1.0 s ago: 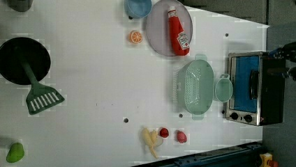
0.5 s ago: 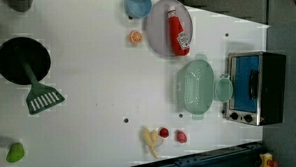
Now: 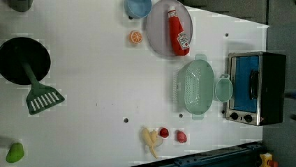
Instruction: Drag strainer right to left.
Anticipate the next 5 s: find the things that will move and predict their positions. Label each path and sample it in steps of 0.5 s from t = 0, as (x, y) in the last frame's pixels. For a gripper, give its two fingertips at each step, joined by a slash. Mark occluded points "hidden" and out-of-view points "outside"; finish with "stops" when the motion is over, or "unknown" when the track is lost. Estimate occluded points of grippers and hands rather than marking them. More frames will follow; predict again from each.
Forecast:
green oval strainer: (195, 87) (195, 87) (195, 87) (194, 87) (191, 87) (189, 86) (175, 91) (159, 92) (148, 91) (133, 92) (122, 94)
black robot gripper: (284, 95)/(292, 118) (219, 90)/(229, 109) (203, 84)/(209, 103) (191, 81)/(194, 100) (185, 82)/(187, 100) (178, 83)/(179, 101) (164, 85)/(164, 104) (141, 85)/(143, 106) (132, 82)/(134, 104) (116, 83)/(119, 106) (102, 84)/(105, 108)

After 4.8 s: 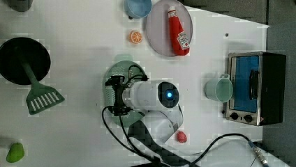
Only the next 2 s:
green oval strainer: (124, 94) (118, 95) (115, 96) stops
black robot gripper: (105, 83)/(108, 107) (98, 84)/(101, 109) (104, 84)/(110, 108) (162, 71)/(172, 96) (214, 58)/(223, 83)

